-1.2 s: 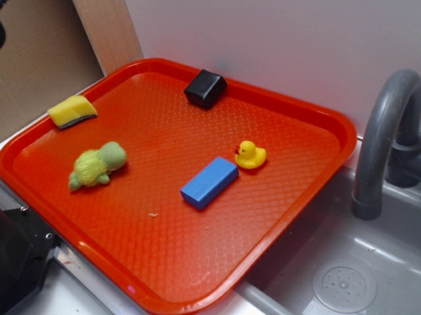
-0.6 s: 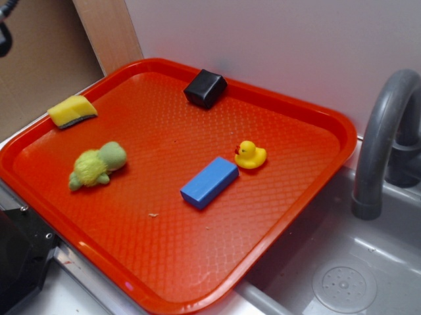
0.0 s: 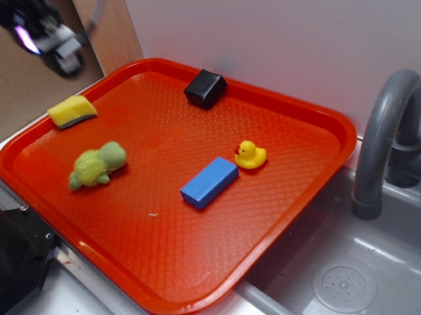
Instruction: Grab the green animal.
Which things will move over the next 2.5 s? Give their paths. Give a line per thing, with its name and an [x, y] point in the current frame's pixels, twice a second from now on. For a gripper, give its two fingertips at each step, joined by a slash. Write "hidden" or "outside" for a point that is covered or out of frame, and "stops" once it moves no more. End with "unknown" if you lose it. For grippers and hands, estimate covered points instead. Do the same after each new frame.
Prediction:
green plush turtle: [97, 167] [97, 167] [98, 169] [94, 156] [81, 104] [71, 42]
black robot gripper: [71, 75]/[38, 53] [102, 168]/[73, 138] [94, 210]/[74, 173] [91, 192]/[76, 166] [83, 135]/[65, 114] [75, 69]/[54, 54]

